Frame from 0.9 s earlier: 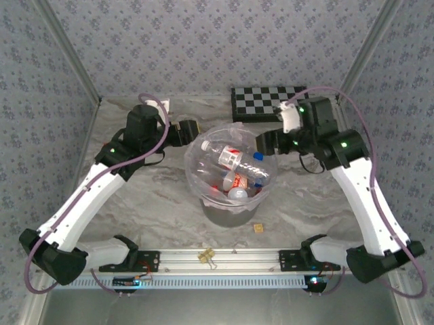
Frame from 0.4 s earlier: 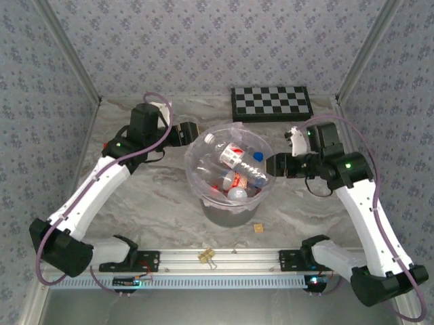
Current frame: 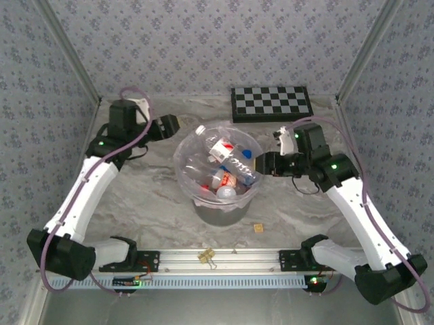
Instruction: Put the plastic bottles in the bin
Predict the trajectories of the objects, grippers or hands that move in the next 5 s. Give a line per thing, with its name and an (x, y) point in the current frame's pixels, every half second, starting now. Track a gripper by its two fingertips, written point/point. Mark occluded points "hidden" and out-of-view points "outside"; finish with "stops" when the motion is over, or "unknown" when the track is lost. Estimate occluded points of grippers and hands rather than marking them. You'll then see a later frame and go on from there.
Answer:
mesh bin with plastic liner: (219, 173) (189, 168) (188, 167) (188, 167) (189, 167) (189, 167) (191, 167) (202, 165) (245, 163) (251, 164) (251, 164)
clear bottle with green neck band: hidden (236, 152) (236, 152) (235, 150) (234, 148) (232, 145) (233, 143) (243, 139) (310, 114) (292, 105) (253, 138)
robot's left gripper: (161, 126)/(177, 122) (126, 121)/(142, 112) (135, 134)/(151, 126) (143, 145)/(156, 140) (146, 144)/(157, 140) (148, 142)/(159, 138) (150, 140)/(160, 135) (168, 135)/(177, 131) (217, 127)/(226, 125) (220, 121)/(234, 119) (205, 112)/(220, 113)
robot's right gripper: (254, 165)/(262, 165) (217, 144)/(227, 143) (254, 122)/(275, 119) (235, 153)/(253, 145) (226, 157)/(242, 150) (224, 152)/(242, 145) (224, 142)/(240, 137) (237, 138)/(249, 136) (303, 111)/(318, 113) (288, 103)/(301, 104) (250, 147)/(261, 140)

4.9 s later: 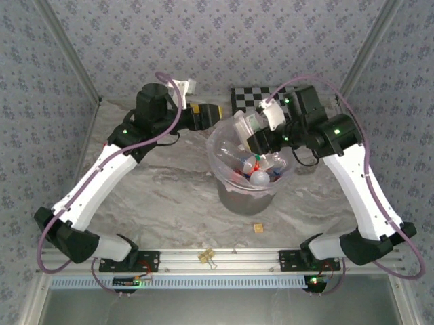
clear bottle with green neck band: (253, 137) (254, 145) (245, 145) (240, 142) (237, 141) stops
robot's left gripper: (205, 110)/(221, 110) (206, 119)/(221, 119) (209, 123)/(225, 123) (209, 123)/(225, 123) (199, 124)/(217, 125) (134, 127)/(162, 126) (102, 170)/(128, 162) (114, 165)/(138, 160) (119, 158)/(142, 154) stops
robot's right gripper: (250, 142)/(261, 135) (250, 151)/(260, 144) (236, 150)/(251, 140) (238, 145)/(259, 132) (248, 137)/(264, 130) (298, 126)/(329, 130) (311, 157)/(337, 165) (304, 157)/(327, 166) (301, 154)/(325, 160) (297, 154)/(321, 159) (297, 154)/(320, 159)

